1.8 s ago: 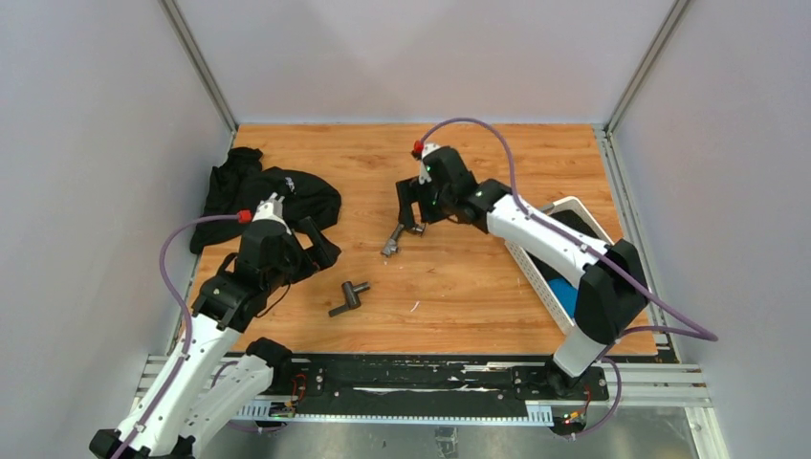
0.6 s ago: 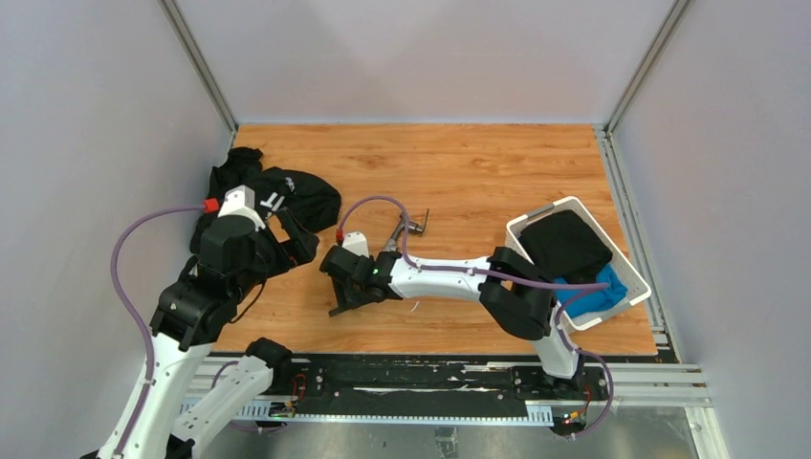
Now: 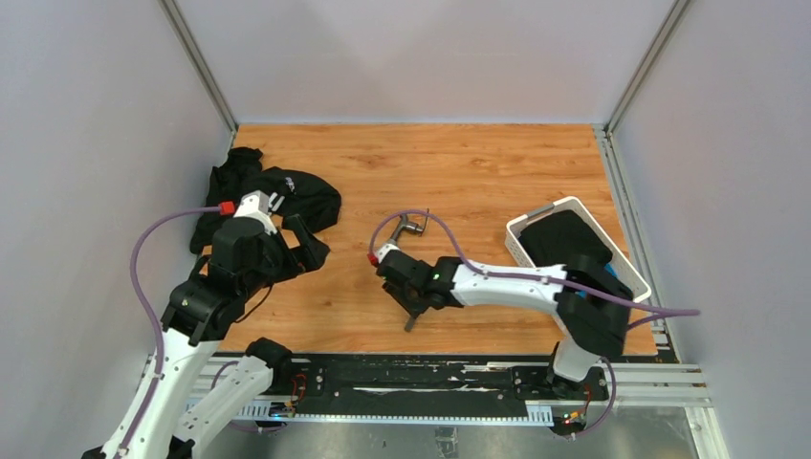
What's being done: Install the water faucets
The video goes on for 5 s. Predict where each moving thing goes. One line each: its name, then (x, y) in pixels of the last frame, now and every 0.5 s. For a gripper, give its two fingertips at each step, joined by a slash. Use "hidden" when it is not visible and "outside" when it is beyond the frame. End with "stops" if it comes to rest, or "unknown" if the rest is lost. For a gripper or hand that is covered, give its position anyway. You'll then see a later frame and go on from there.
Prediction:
silver faucet with lever handle: (404, 233) (404, 233) (404, 233) (399, 235) (377, 245) (362, 257) (360, 266) (354, 263) (350, 256) (349, 245) (350, 236)
dark gray T-shaped faucet: (414, 307) (432, 304) stops
robot's left gripper: (291, 257)/(327, 246) (300, 255)/(334, 242) (301, 263)/(333, 248) (302, 267)/(334, 253) (327, 283)/(353, 266) (340, 273)/(354, 257) (339, 266)/(350, 253) (344, 264)/(347, 260) (336, 259)/(340, 255) (345, 237)/(348, 233) (346, 227)/(348, 224)
robot's right gripper: (410, 305)/(418, 296) (422, 253)/(448, 248) (388, 240)/(410, 244) (390, 241)/(393, 241) (372, 265)/(374, 264) (358, 276)/(359, 274) (353, 281)/(354, 279) (349, 283)/(350, 281) (362, 277)/(373, 265) (366, 260)/(365, 259) (367, 263)/(365, 264)

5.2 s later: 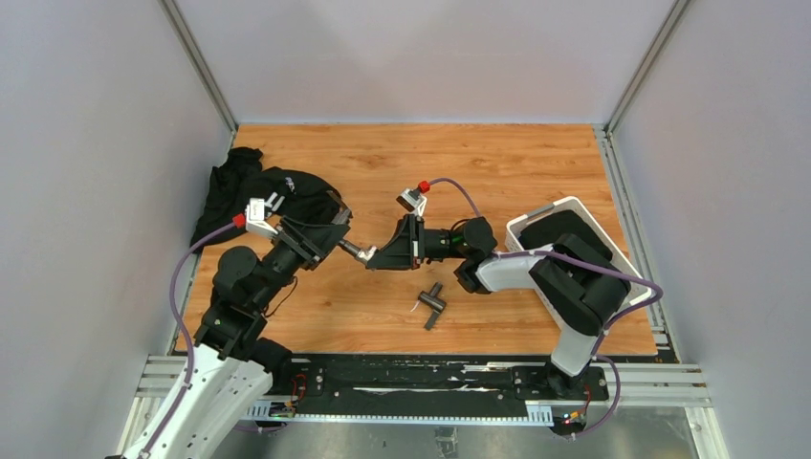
silver faucet with lever handle: (350, 236) (345, 227) (344, 226) (342, 226) (345, 240) (358, 246) (360, 249) (369, 249) (370, 249) stops
robot's left gripper: (343, 230)/(348, 224) (351, 246)/(360, 239) (358, 247)/(364, 242) (360, 248)/(363, 246) (351, 258)/(357, 255) (358, 266)/(366, 264) (353, 266)/(362, 265) (363, 264)/(372, 264) (365, 264)/(374, 264) stops
robot's right gripper: (367, 262)/(366, 263) (366, 257)/(364, 258) (363, 256)/(362, 257) (363, 256)/(362, 257) (401, 246)/(412, 251) (436, 258)/(457, 259) (440, 269)/(462, 270) (443, 274)/(465, 274) stops

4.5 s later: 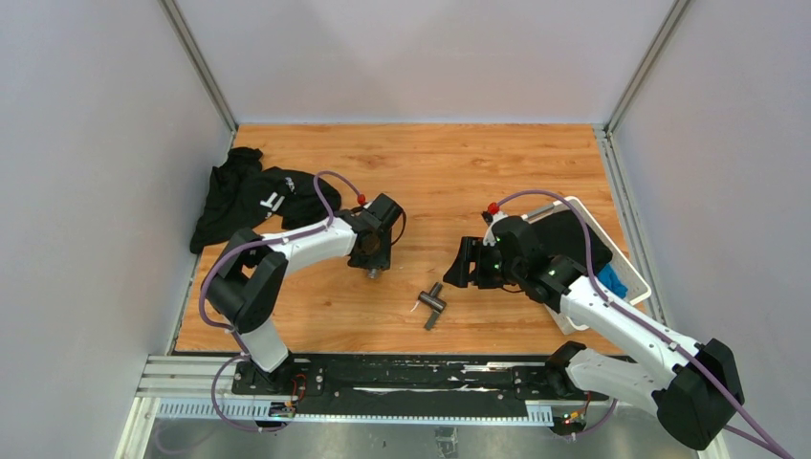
dark gray T-shaped faucet: (432, 304) (432, 304) (432, 304) (432, 304) (432, 304) (431, 304) (436, 299) (450, 290) (447, 289) (439, 281) (432, 276)
robot's left gripper: (367, 266)/(383, 266) (371, 266)/(380, 267) (367, 268)/(383, 269) (363, 267)/(386, 268) (354, 251)/(383, 250) (343, 255)/(371, 253) (345, 264)/(373, 261) (351, 267)/(378, 263) (351, 266)/(378, 262) (357, 271)/(382, 267) (384, 285)/(402, 287)
robot's right gripper: (446, 277)/(468, 277) (446, 278)/(468, 278) (446, 278)/(467, 278) (445, 280)/(466, 280) (444, 282)/(466, 281) (426, 313)/(450, 308) (454, 299)/(478, 293) (453, 283)/(471, 286) (438, 295)/(455, 300) (442, 294)/(447, 295) (425, 285)/(430, 283)

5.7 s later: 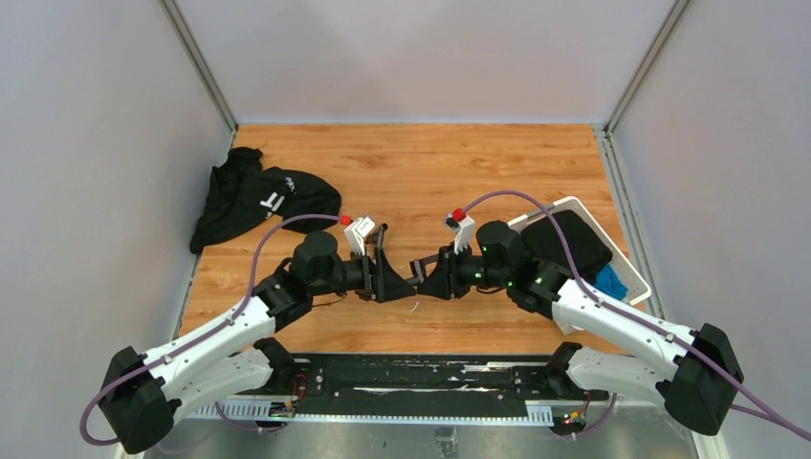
dark gray T-shaped faucet: (423, 270) (422, 270) (421, 269) (424, 277) (426, 279) (429, 285) (433, 291) (437, 297) (436, 290) (435, 284) (435, 283)
robot's left gripper: (401, 287)/(415, 290) (409, 287)/(412, 288) (407, 287)/(409, 289) (411, 295)/(412, 298) (412, 297)/(412, 300) (412, 298)/(412, 302) (411, 295)/(412, 303) (403, 282)/(404, 308) (403, 290)/(413, 304) (416, 287)/(419, 293) (419, 286)/(419, 288)
robot's right gripper: (420, 288)/(424, 285) (419, 288)/(423, 285) (423, 288)/(434, 278) (420, 282)/(420, 273) (417, 295)/(415, 288) (412, 298)/(411, 292) (411, 292)/(410, 287) (412, 285)/(411, 281) (414, 273)/(418, 275) (410, 265)/(414, 268) (410, 262)/(413, 265)

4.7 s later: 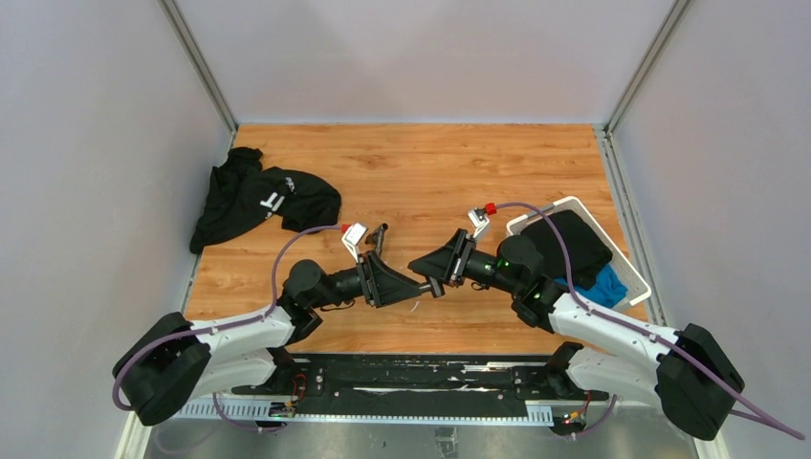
robot's left gripper: (420, 286)/(421, 289) (416, 285)/(416, 290) (418, 287)/(419, 291) (418, 289)/(419, 290) (418, 292)/(419, 294) (418, 295)/(418, 297) (417, 298)/(417, 300) (417, 300)/(417, 303) stops
robot's right gripper: (410, 264)/(413, 267) (410, 262)/(413, 265) (410, 260)/(412, 263) (409, 262)/(413, 265) (411, 290)/(417, 287) (418, 296)/(421, 292) (421, 294)/(423, 292) (422, 299)/(423, 295) (426, 307)/(425, 297) (421, 303)/(421, 294) (420, 301)/(420, 296)

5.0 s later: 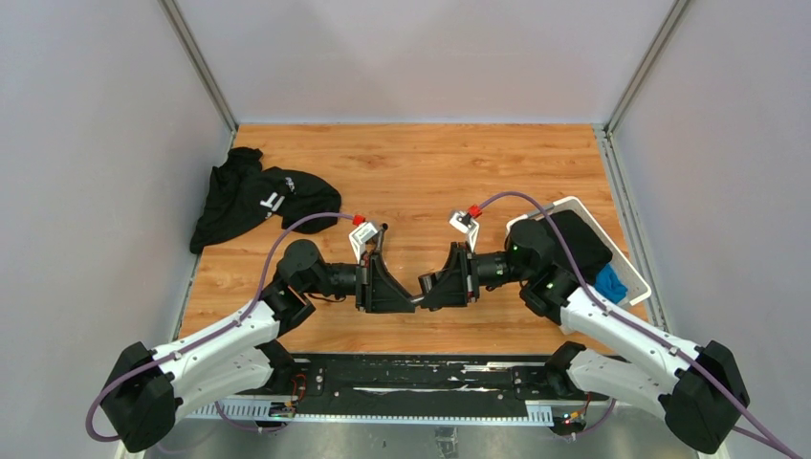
silver faucet with lever handle: (376, 249) (376, 249) (376, 249) (376, 249) (376, 249) (376, 249) (376, 249) hidden hidden hidden (381, 195)
dark gray T-shaped faucet: (430, 288) (442, 283) (474, 269) (478, 268) (480, 268) (481, 268) (480, 268) (479, 269) (478, 270) (478, 270) (461, 261)
robot's left gripper: (415, 305)/(415, 308) (416, 290)/(413, 306) (370, 256)/(397, 264) (348, 266)/(380, 271) (360, 255)/(386, 261) (365, 258)/(383, 263) (369, 260)/(380, 262) (365, 260)/(381, 263) (368, 263)/(380, 265) (371, 262)/(379, 263) (385, 214)/(392, 211)
robot's right gripper: (420, 301)/(420, 297) (431, 295)/(433, 289) (463, 274)/(471, 270) (473, 270)/(481, 267) (470, 271)/(478, 269) (470, 272)/(478, 269) (469, 272)/(477, 270) (467, 274)/(476, 271) (466, 275)/(474, 273) (465, 275)/(474, 273) (449, 264)/(458, 256)

